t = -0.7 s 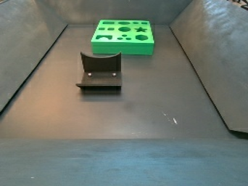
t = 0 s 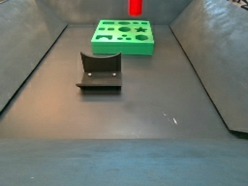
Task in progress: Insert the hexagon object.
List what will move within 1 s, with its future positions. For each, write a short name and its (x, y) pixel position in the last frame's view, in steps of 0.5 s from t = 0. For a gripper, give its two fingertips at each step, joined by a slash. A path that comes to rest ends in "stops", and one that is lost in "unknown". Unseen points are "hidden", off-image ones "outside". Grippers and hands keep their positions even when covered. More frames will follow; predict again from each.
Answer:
red hexagonal peg: (136, 2) (137, 19) (139, 23)
robot gripper: outside (130, 17)/(144, 19) (133, 21)/(146, 23)

